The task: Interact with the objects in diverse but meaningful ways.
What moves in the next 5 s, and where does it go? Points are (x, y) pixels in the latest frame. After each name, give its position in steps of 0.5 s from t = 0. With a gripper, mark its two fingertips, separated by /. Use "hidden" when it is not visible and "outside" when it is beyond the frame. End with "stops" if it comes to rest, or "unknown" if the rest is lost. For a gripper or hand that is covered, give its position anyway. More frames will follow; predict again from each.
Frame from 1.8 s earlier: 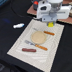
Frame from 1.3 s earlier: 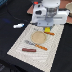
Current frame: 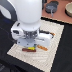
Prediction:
yellow box: (32, 44) (29, 43) (23, 41) (17, 42) (16, 44) (17, 45) (18, 47) stops
gripper: (29, 45)/(34, 46) (26, 43)/(31, 44) (20, 41)/(25, 42) (14, 42)/(19, 43) (13, 45)/(18, 46) (14, 46)/(18, 47) (8, 43)/(19, 46) (7, 35)/(19, 38) (11, 28)/(22, 28) (13, 24)/(24, 22) (17, 23)/(24, 18)

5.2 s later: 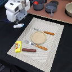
white and blue toy fish: (19, 26) (19, 26) (19, 26) (19, 26) (19, 26) (19, 26) (19, 26) (20, 25) (24, 19) (28, 13) (34, 6)
gripper: (18, 22)/(24, 17) (17, 22)/(22, 17) (19, 24)/(21, 18) (20, 24)/(20, 18) (20, 26)/(20, 19) (19, 27)/(19, 21) (19, 27)/(19, 22) (19, 26)/(19, 23) (21, 22)/(21, 20) (28, 12)/(27, 11) (35, 5)/(34, 4)

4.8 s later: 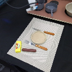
white and blue toy fish: (32, 9) (37, 3) (41, 0) hidden hidden (50, 0) (52, 1) (52, 4) (52, 9) stops
gripper: (32, 8)/(32, 6) (38, 2)/(37, 0) outside outside outside outside outside (54, 3)/(52, 1) (54, 5)/(51, 0) outside outside

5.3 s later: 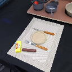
gripper: outside (54, 7)/(53, 2) (52, 17)/(52, 10) (48, 26)/(50, 19) (43, 36)/(46, 27) (37, 40)/(42, 32) (29, 47)/(35, 37) (26, 52)/(29, 41) (26, 53)/(29, 43) (27, 55)/(30, 44) (27, 54)/(29, 47)

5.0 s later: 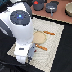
brown toy sausage: (29, 50) (29, 51) (30, 45) (32, 34) (34, 23) hidden hidden hidden hidden hidden hidden
gripper: (27, 54)/(29, 47) (27, 52)/(28, 50) (29, 51)/(30, 49) (32, 40)/(33, 38) (32, 26)/(32, 24) (32, 10)/(32, 8) outside outside outside outside outside

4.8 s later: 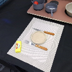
gripper: outside outside outside outside outside outside outside outside outside outside (39, 3)/outside

